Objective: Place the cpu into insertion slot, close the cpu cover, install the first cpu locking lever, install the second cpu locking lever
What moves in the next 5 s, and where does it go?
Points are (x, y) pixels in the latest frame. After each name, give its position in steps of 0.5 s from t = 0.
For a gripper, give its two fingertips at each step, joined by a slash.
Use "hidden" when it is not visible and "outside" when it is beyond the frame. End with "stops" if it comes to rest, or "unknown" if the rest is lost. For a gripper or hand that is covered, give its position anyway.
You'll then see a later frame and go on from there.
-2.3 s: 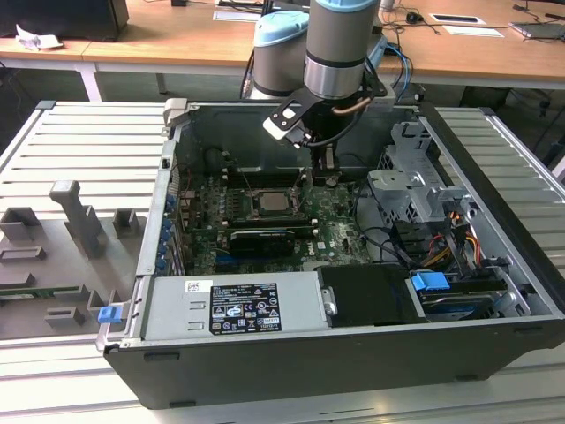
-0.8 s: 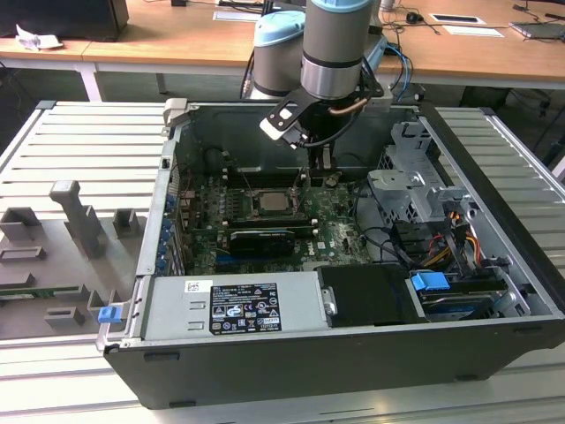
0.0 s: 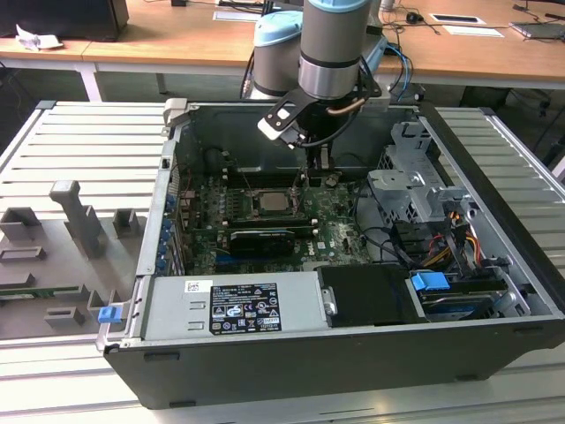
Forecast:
metal CPU socket cover: (299, 188) (299, 188) (298, 188) (297, 188) (296, 187) (296, 187) (295, 187) (293, 189) (288, 192) (284, 195) (279, 199)

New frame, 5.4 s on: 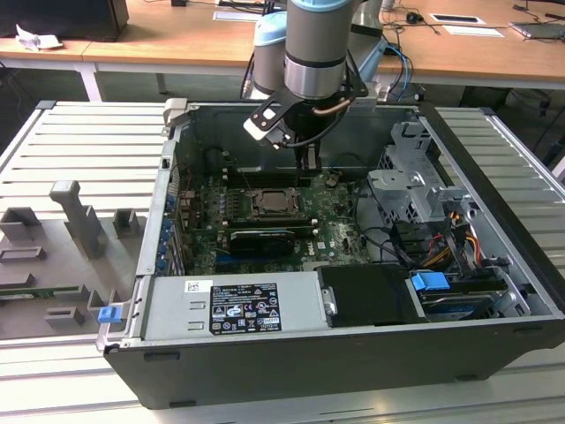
gripper: (303, 188)/(303, 188) (302, 188)/(302, 188) (302, 188)/(302, 188) (301, 188)/(301, 188) (294, 189)/(294, 189) (284, 192)/(284, 192) (280, 192)/(280, 192) (277, 192)/(277, 192) stops

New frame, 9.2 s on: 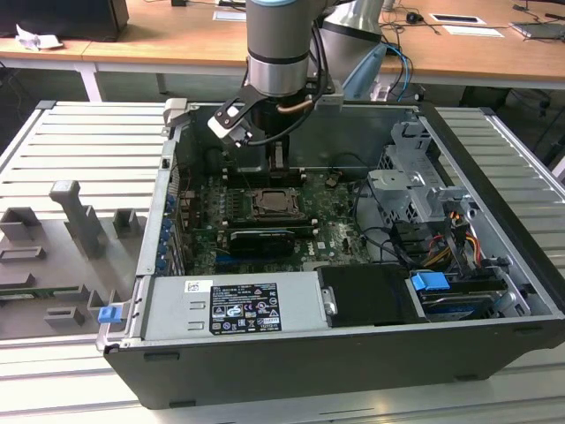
gripper: (276, 188)/(276, 187) (276, 186)/(276, 185) (276, 183)/(276, 183) (276, 180)/(276, 180) (277, 174)/(277, 174) stops

